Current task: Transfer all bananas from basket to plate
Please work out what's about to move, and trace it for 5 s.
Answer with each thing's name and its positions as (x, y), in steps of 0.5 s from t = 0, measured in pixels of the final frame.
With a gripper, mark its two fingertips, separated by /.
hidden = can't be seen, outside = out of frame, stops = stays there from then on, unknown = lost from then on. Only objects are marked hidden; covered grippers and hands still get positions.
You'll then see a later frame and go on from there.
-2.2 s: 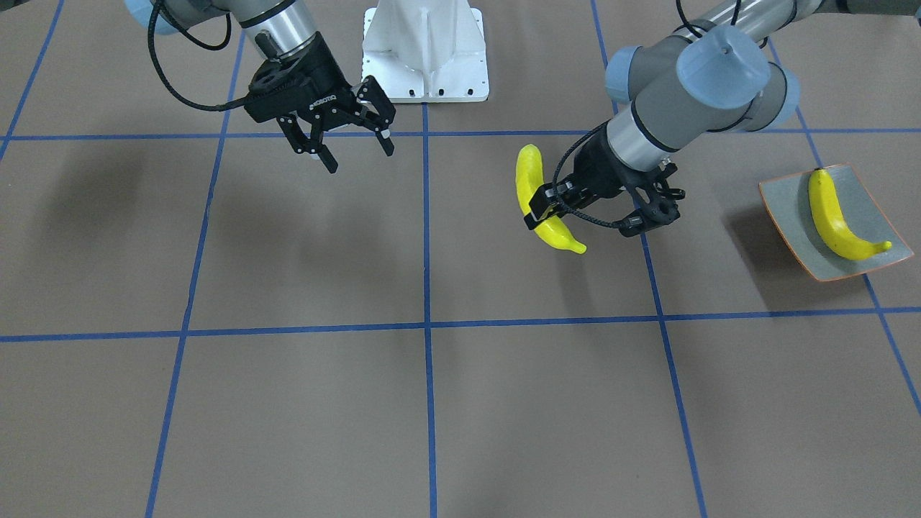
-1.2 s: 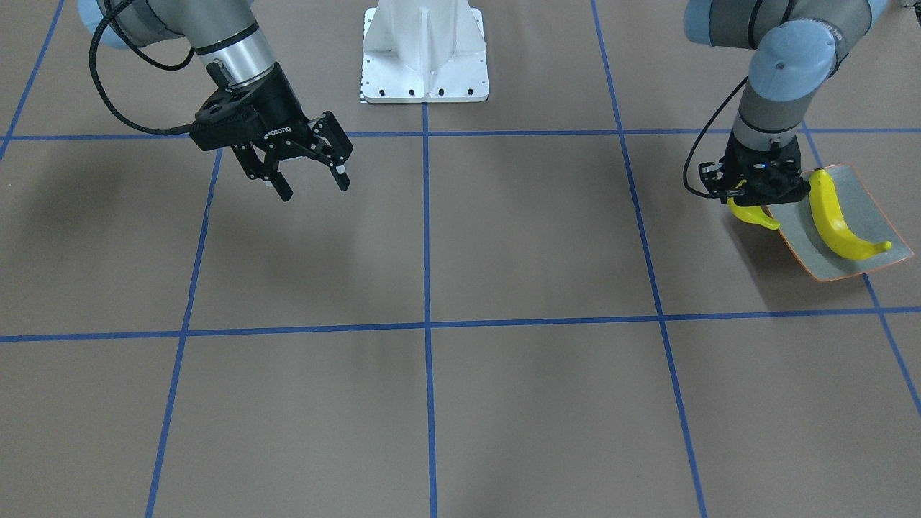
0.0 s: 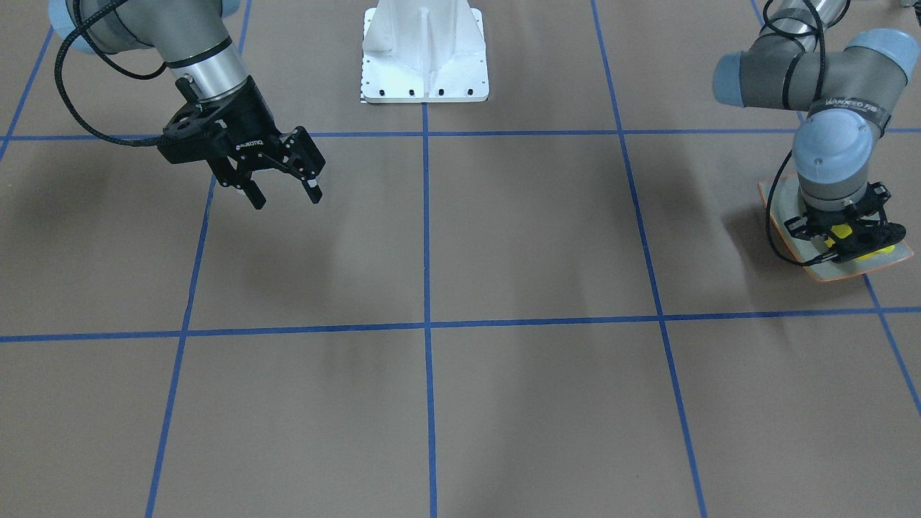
robot's left gripper: (848, 226)/(825, 235) (852, 229)/(830, 241) (853, 230)/(831, 243) (863, 226)/(812, 255) (829, 230)/(774, 253) (758, 231)/(705, 241) (734, 232)/(683, 239) (725, 231)/(674, 237) (714, 229)/(664, 236) (704, 228)/(655, 236) (704, 229)/(654, 237)
robot's right gripper: (316, 200)/(264, 207) (313, 202)/(262, 207) (310, 203)/(258, 208) (307, 204)/(256, 208) (268, 210)/(218, 214) (113, 222)/(59, 223) outside outside outside outside outside

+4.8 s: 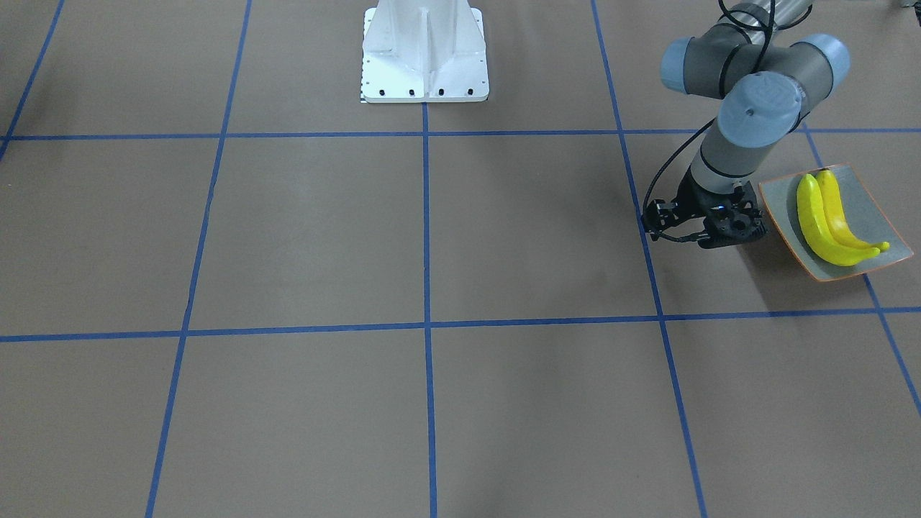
yellow banana: hidden hidden hidden hidden hidden hidden hidden (0, 184) (65, 195) (172, 214) (280, 233)
robot's left gripper: (703, 229)/(654, 236) (705, 230)/(656, 238) (706, 231)/(657, 239) (710, 232)/(661, 240) (710, 232)/(660, 241) (703, 232)/(654, 241) (667, 241)/(617, 245) (588, 243)/(540, 236) (501, 216)/(454, 203) (443, 195)/(394, 176) (412, 180)/(365, 150)
robot's right gripper: outside outside outside outside outside outside outside outside (59, 260)/(37, 268) (219, 261)/(196, 267) (308, 243)/(287, 250)

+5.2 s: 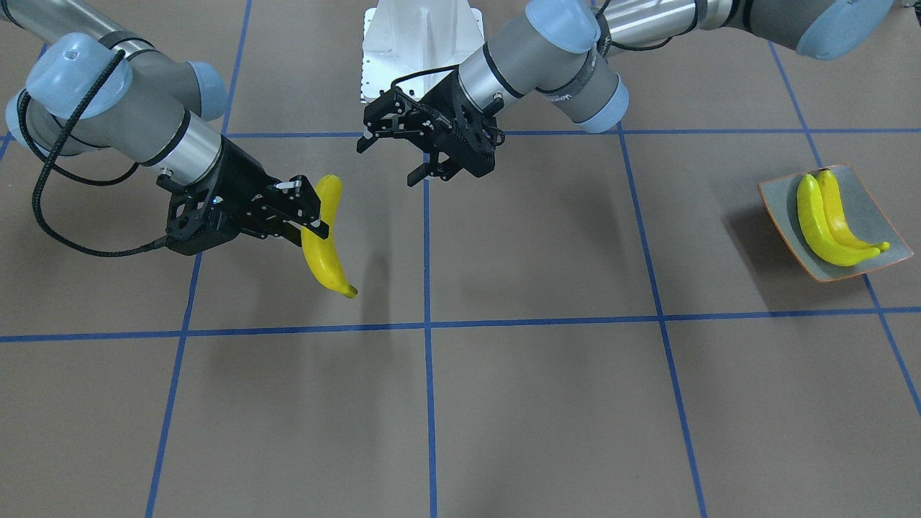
yellow banana: (324, 240) (343, 231) (361, 222) (388, 222) (423, 232) (458, 241) (533, 244) (643, 239) (754, 234) (806, 232) (820, 232)
robot's left gripper: (407, 180)/(361, 149) (402, 187)/(358, 154) (387, 190)/(345, 160) (376, 189)/(347, 168) (370, 187)/(352, 174) (409, 200)/(391, 190) (526, 229)/(508, 224) (635, 222)/(613, 220) (745, 199)/(721, 200) (804, 196)/(779, 198) (817, 200)/(793, 202)
robot's right gripper: (325, 233)/(305, 241) (351, 219)/(332, 226) (370, 211)/(351, 218) (372, 209)/(353, 216) (378, 202)/(348, 214) (332, 221)/(289, 236) (265, 254)/(224, 263) (237, 262)/(195, 269) (230, 266)/(188, 271) stops

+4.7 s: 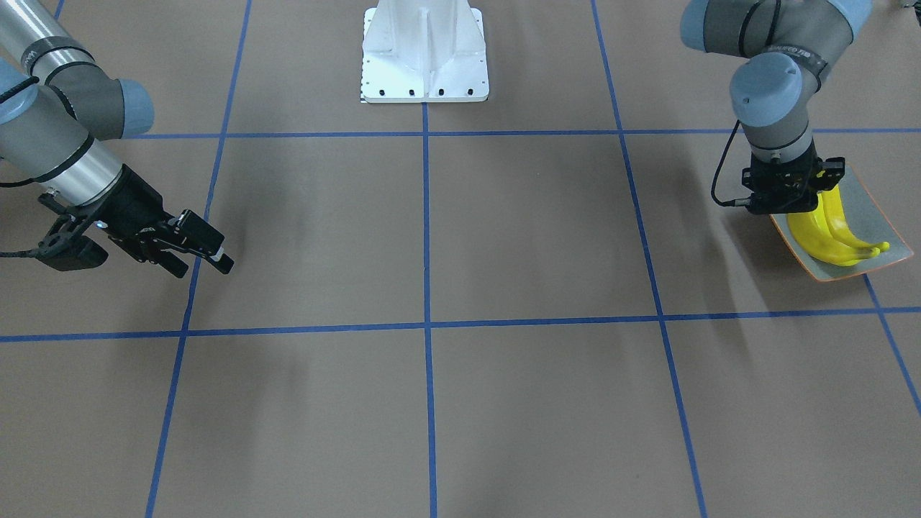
robot's left gripper: (812, 198)/(787, 200) (816, 200)/(792, 201) (817, 200)/(793, 201) (817, 201)/(789, 202) (796, 205)/(750, 202) (720, 212)/(669, 208) (694, 212)/(642, 209) (691, 213)/(639, 210) (689, 217)/(637, 214) (684, 225)/(633, 222) (684, 225)/(633, 223)
robot's right gripper: (229, 269)/(187, 274) (229, 270)/(187, 274) (230, 272)/(188, 276) (231, 272)/(189, 276) (228, 272)/(186, 277) (146, 288)/(104, 290) outside outside outside stops

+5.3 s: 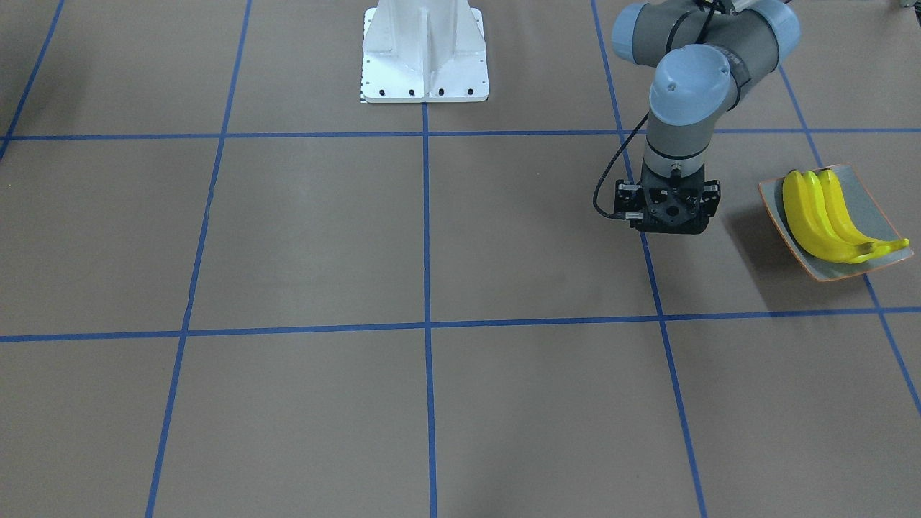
yellow banana: hidden hidden hidden hidden hidden hidden hidden hidden (236, 254) (293, 232) (351, 209)
robot's left gripper: (684, 225)/(634, 223) (684, 225)/(634, 222) (683, 224)/(633, 222) (681, 224)/(631, 222) (650, 233)/(601, 230) (618, 241)/(568, 234) (575, 231)/(522, 217) (530, 223)/(479, 203) (496, 208)/(448, 182) (446, 166)/(400, 131) (425, 152)/(380, 113)
robot's right gripper: outside outside outside outside outside outside (32, 274)/(16, 276) (153, 268)/(135, 270) (250, 248)/(233, 252) (316, 224)/(298, 230) (366, 193)/(349, 204)

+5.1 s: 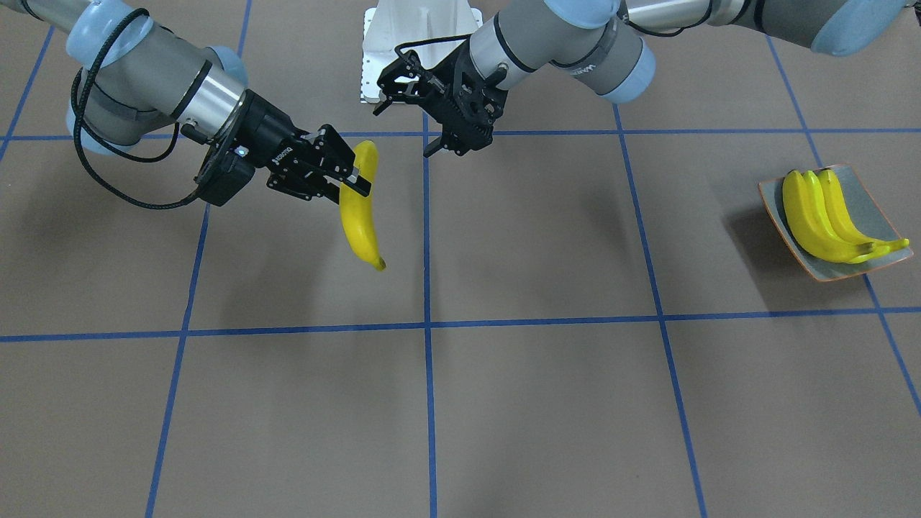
yellow banana: (358, 206) (366, 195) (376, 179) (383, 166) (385, 164) (386, 161) (398, 164) (441, 182) (513, 205) (644, 239) (774, 273)
robot's left gripper: (424, 151)/(379, 112) (419, 146)/(374, 106) (416, 144)/(372, 103) (410, 138)/(368, 97) (404, 133)/(366, 96) (395, 129)/(367, 102) (387, 118)/(370, 101) (398, 127)/(381, 111) (505, 169)/(488, 156) (618, 206)/(602, 196) (749, 242)/(728, 235)
robot's right gripper: (368, 191)/(351, 202) (374, 178)/(359, 191) (383, 158)/(369, 172) (389, 148)/(376, 162) (390, 146)/(377, 161) (391, 144)/(378, 159) (389, 141)/(375, 158) (343, 132)/(323, 164) (250, 175)/(235, 200) (187, 203)/(171, 224) (178, 213)/(160, 232)

